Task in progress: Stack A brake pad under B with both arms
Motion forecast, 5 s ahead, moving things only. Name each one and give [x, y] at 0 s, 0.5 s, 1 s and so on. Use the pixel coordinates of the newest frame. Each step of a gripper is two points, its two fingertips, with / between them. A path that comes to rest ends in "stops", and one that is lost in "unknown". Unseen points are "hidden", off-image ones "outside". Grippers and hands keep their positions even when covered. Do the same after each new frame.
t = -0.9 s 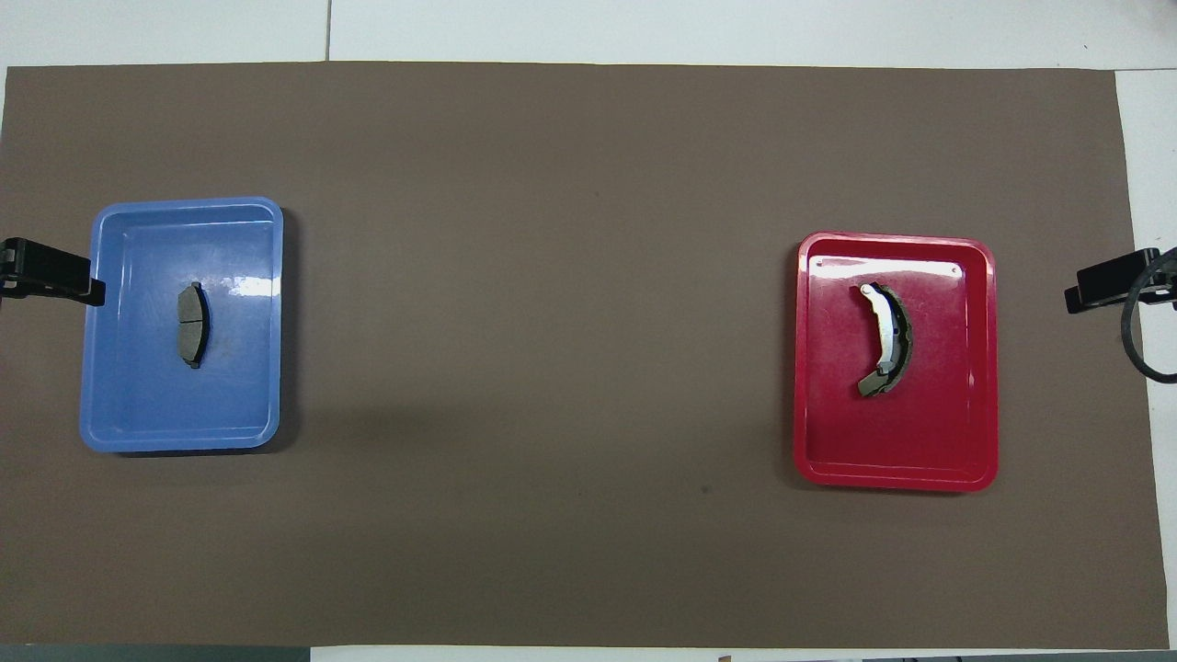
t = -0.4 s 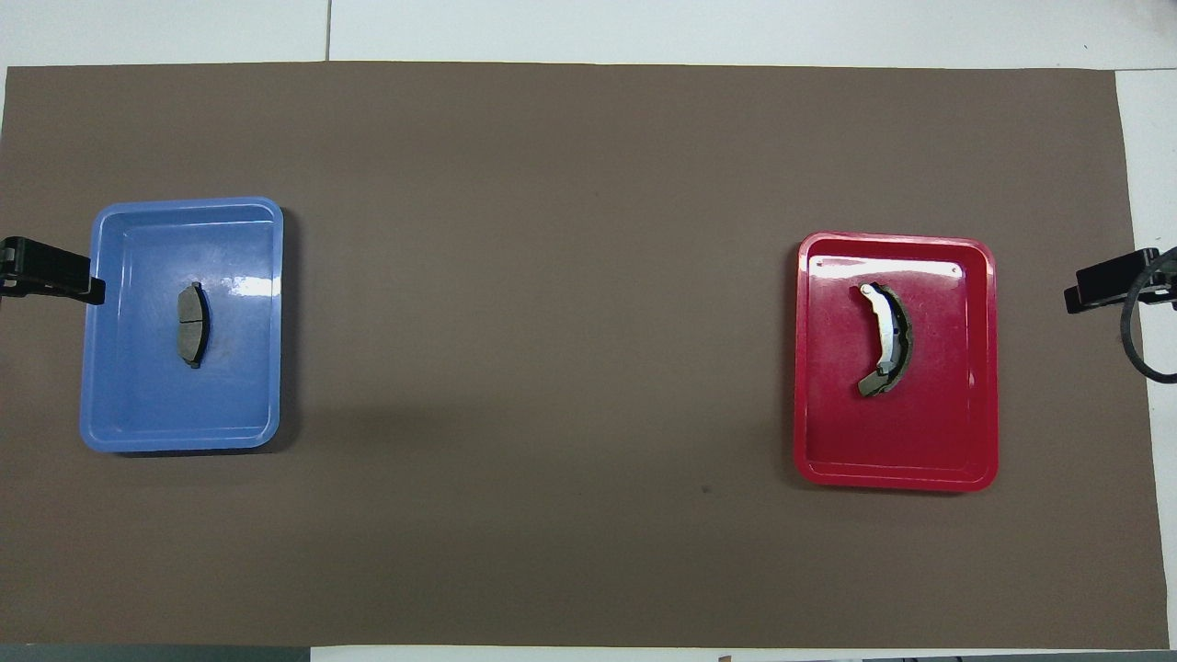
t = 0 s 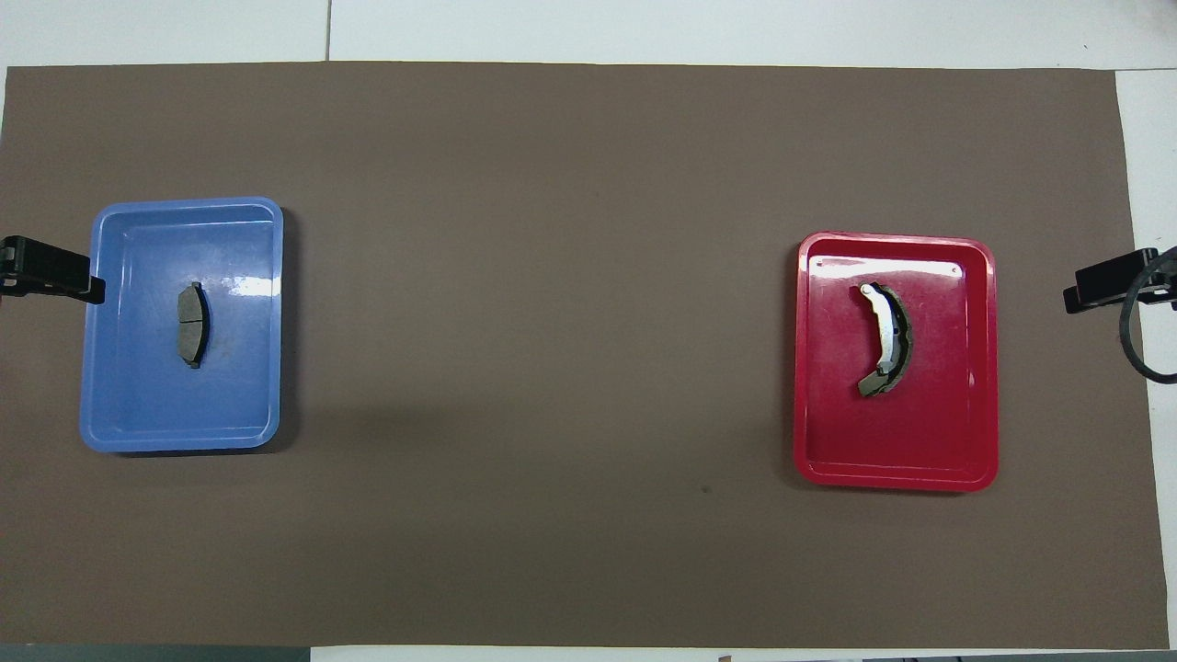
small dark grey brake pad: [193, 324] [193, 324] [193, 324] [193, 324] [193, 324] [193, 324] [193, 324] [188, 313] [274, 305] [409, 310] [539, 333]
curved silver and dark brake shoe: [886, 338] [886, 338] [886, 338] [886, 338] [886, 338] [886, 338] [886, 338] [893, 317] [895, 296] [893, 285] [892, 285]
robot's left gripper: [90, 290]/outside [88, 270]/outside [117, 261]/[26, 269] [167, 281]/[92, 286] [200, 297]/[133, 304] [206, 319]/[147, 325] [208, 327]/[161, 328] [196, 322]/[169, 321] [251, 294]/[222, 292] [432, 312]/[405, 313] [544, 332]/[518, 332]
robot's right gripper: [1175, 296]/[1077, 300] [1152, 282]/[1056, 285] [1019, 293]/[939, 302] [955, 308]/[886, 316] [935, 324]/[870, 330] [923, 332]/[866, 337] [912, 336]/[870, 340] [904, 326]/[874, 330] [913, 283]/[880, 288] stops

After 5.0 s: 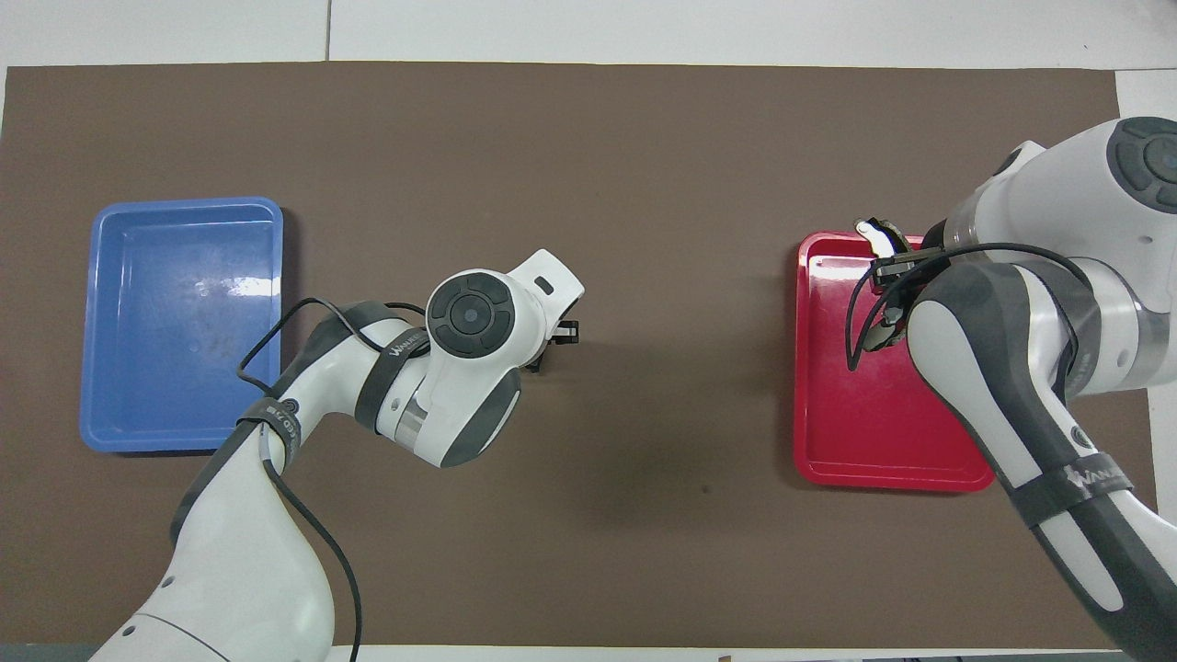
curved silver and dark brake shoe: [892, 285] [890, 285] [736, 290] [598, 310] [542, 324] stops
robot's left gripper: [542, 332]/[516, 332] [561, 323]/[508, 324] [411, 274]/[342, 280] [202, 279]/[123, 278] [71, 291]/outside [65, 309]/outside [70, 312]/outside [68, 306]/outside stops
robot's right gripper: [911, 281]/[878, 285] [910, 281]/[876, 285] [773, 288]/[739, 289] [599, 309]/[566, 310] [565, 325]/[535, 326] [573, 327]/[544, 331] [575, 325]/[546, 329] [574, 327]/[545, 330] [581, 327]/[526, 335] [706, 285]/[628, 288] [1009, 287]/[910, 285]

